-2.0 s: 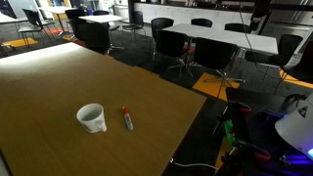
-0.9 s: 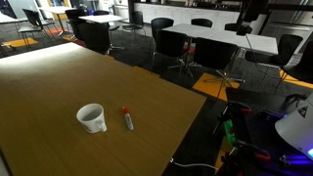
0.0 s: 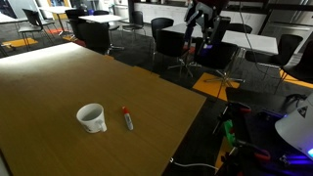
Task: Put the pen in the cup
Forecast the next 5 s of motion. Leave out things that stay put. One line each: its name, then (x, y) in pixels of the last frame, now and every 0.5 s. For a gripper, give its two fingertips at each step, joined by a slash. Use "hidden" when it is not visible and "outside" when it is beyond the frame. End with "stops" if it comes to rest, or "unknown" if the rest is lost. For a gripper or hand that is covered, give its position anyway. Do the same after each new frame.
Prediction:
gripper: (186, 39)/(199, 54) (166, 57)/(185, 69) (164, 59)/(182, 71) (142, 59)/(163, 72) (125, 79)/(151, 87) (126, 98)/(150, 99) (131, 95)/(153, 96) (133, 101)/(154, 101) (131, 109)/(151, 107) (125, 109)/(144, 108) (121, 111)/(140, 110)

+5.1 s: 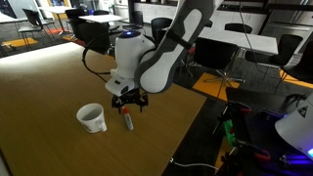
gray marker pen with red cap: (128, 118) (128, 118) (129, 112) (130, 105) (131, 99) (128, 98) (124, 99) (122, 100) (101, 89) (94, 88) (99, 97)
gripper: (121, 112)/(140, 110) (123, 116)/(137, 115) (126, 116)/(131, 115) (127, 109)/(132, 109) (128, 99)/(133, 100) (125, 98)/(130, 99) (122, 98)/(128, 99) (122, 99)/(128, 100) (91, 91)/(99, 94) (93, 92)/(100, 95) (96, 99)/(103, 103)

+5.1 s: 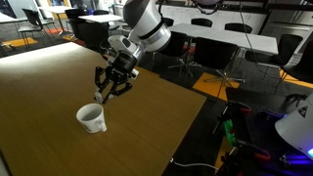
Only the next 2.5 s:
gray marker pen with red cap: (101, 99) (93, 103) (86, 105) (85, 113) (91, 122) (93, 121)
gripper: (96, 101)/(103, 104) (89, 103)/(95, 107) (82, 106)/(87, 109) (81, 111)/(86, 115) (77, 104)/(88, 111) (62, 74)/(87, 90)

